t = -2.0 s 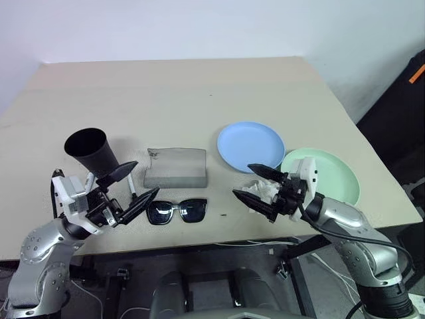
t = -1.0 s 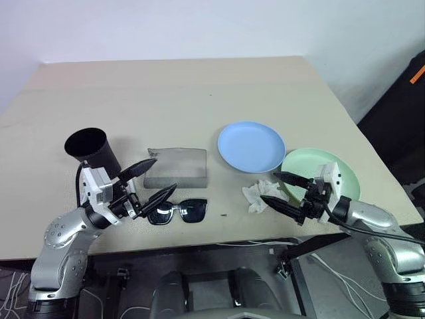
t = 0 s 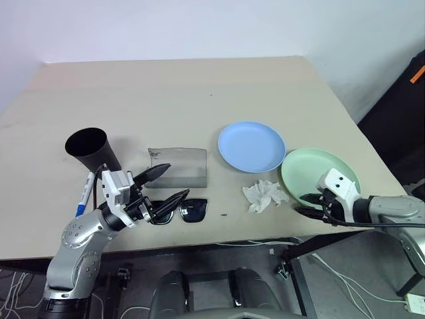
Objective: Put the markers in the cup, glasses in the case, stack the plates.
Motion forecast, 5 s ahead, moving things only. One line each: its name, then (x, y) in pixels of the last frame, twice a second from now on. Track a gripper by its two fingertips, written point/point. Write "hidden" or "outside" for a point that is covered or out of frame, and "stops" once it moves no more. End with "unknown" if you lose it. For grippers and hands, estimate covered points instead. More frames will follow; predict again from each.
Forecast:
green plate: (320, 179) (329, 158) (333, 130) (284, 120) (253, 142) (249, 142) stops
crumpled white tissue: (265, 195) (265, 195) (265, 195) (265, 195) (265, 195) (265, 195) (265, 195) (266, 196) (265, 167) (254, 137) (248, 144)
left gripper: (171, 164)/(189, 189) (169, 165)/(188, 189) (166, 167)/(185, 190) (162, 164)/(182, 188) (161, 159)/(183, 183) (158, 154)/(179, 178) (157, 159)/(179, 182) (158, 158)/(180, 182) (155, 161)/(178, 183) (144, 161)/(169, 183) (122, 160)/(150, 180)
right gripper: (299, 197)/(294, 209) (314, 176)/(310, 184) (323, 148)/(321, 152) (277, 141)/(275, 146) (248, 156)/(246, 164) (256, 146)/(247, 173) (261, 182)/(252, 207) (260, 186)/(255, 198) (262, 156)/(257, 162) (255, 123)/(248, 131) (241, 127)/(228, 146)

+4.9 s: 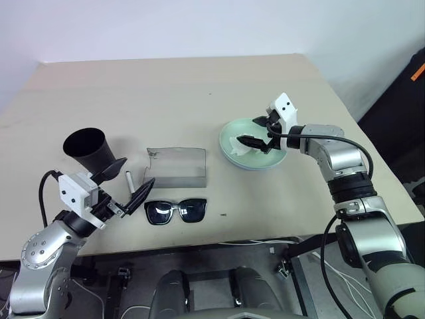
black sunglasses: (177, 211) (177, 211) (171, 212) (171, 212) (168, 193) (165, 174) (163, 153) (165, 164) (167, 172) stops
gray glasses case: (176, 169) (176, 169) (169, 169) stops
left gripper: (127, 158)/(155, 178) (99, 169)/(129, 185) (92, 171)/(124, 186) (98, 175)/(129, 189) (99, 176)/(130, 189) (99, 177)/(130, 190) (99, 178)/(130, 191) (97, 181)/(129, 193) (96, 183)/(128, 195) (95, 181)/(129, 193) (98, 179)/(131, 191)
right gripper: (252, 120)/(236, 138) (195, 154)/(193, 175) (176, 195)/(179, 219) (173, 201)/(177, 225) (170, 185)/(173, 202) (167, 169)/(168, 180) (163, 151)/(164, 157) (167, 163)/(168, 168) (171, 172)/(171, 178) (167, 163)/(170, 185) (163, 169)/(165, 191)

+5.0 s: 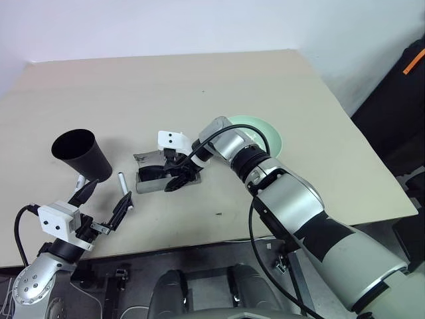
gray glasses case: (167, 169) (167, 169) (167, 169) (167, 173) (167, 173) (167, 173) (167, 173) (167, 173) (169, 183) stops
left gripper: (98, 179)/(131, 191) (99, 181)/(131, 192) (99, 182)/(131, 194) (100, 181)/(132, 194) (99, 183)/(131, 195) (98, 182)/(130, 194) (97, 181)/(129, 193) (97, 180)/(129, 193) (92, 183)/(125, 195) (76, 183)/(110, 191) (58, 183)/(94, 185)
right gripper: (163, 169)/(165, 191) (162, 167)/(162, 188) (163, 167)/(163, 188) (165, 173)/(166, 195) (151, 135)/(146, 155) (155, 130)/(151, 140) (158, 128)/(156, 130) (172, 135)/(170, 137) (174, 159)/(172, 163) (173, 170)/(172, 174) (172, 176)/(171, 181)

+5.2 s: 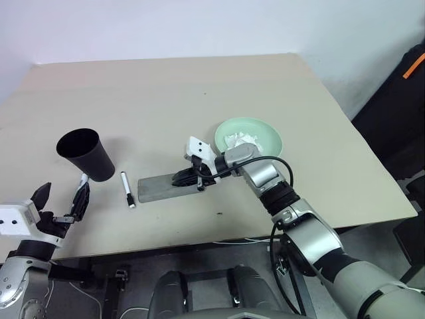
blue-capped marker: (76, 198) (76, 198) (76, 198) (76, 198) hidden hidden hidden hidden (67, 120) stops
left gripper: (50, 183)/(87, 182) (52, 192)/(87, 189) (53, 198)/(86, 198) (57, 201)/(82, 202) outside outside outside (28, 101)/(34, 102) (62, 125)/(68, 126) (69, 131)/(75, 131) (69, 132)/(75, 132)
right gripper: (172, 178)/(171, 184) (169, 175)/(169, 181) (174, 170)/(174, 176) (175, 167)/(175, 173) (176, 159)/(175, 173) (177, 149)/(174, 172) (177, 139)/(174, 171) (180, 137)/(175, 168) (184, 136)/(178, 166) stops

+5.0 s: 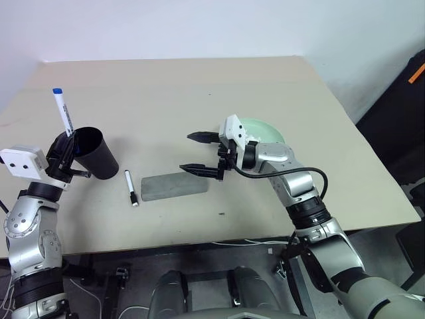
blue-capped marker: (68, 121) (79, 133) (93, 148) (96, 152) (92, 153) stops
black-capped marker: (128, 190) (128, 190) (128, 190) (128, 190) (128, 190) (128, 190) (128, 190) (122, 193) (122, 192) (147, 161) (114, 130)
left gripper: (69, 132)/(75, 132) (59, 129)/(77, 131) (46, 126)/(79, 130) (37, 126)/(77, 131) (54, 154)/(94, 158) (77, 170)/(113, 172) (100, 187)/(132, 186) (118, 194)/(126, 191) (118, 191)/(124, 190) (145, 158)/(151, 159) (110, 127)/(117, 129)
right gripper: (187, 136)/(179, 166) (184, 135)/(176, 165) (182, 132)/(174, 163) (182, 125)/(175, 156) (185, 123)/(181, 152) (190, 118)/(185, 147) (196, 114)/(189, 141) (201, 112)/(192, 139) (201, 112)/(193, 139) (207, 113)/(198, 139) (207, 113)/(199, 139)

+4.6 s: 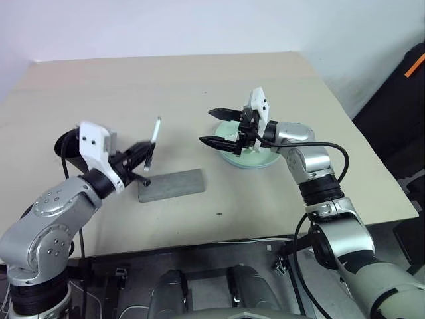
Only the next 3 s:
black-capped marker: (153, 144) (104, 126) (56, 108) (55, 120) hidden hidden hidden
left gripper: (149, 142)/(155, 144) (101, 124)/(107, 125) (52, 106)/(59, 107) (51, 118)/(58, 120) (42, 125)/(72, 129) (56, 134)/(93, 145) (104, 141)/(132, 160)
right gripper: (208, 112)/(199, 138) (207, 113)/(199, 139) (207, 113)/(198, 140) (206, 115)/(198, 142) (206, 115)/(199, 143) (212, 113)/(205, 140) (230, 122)/(223, 148)

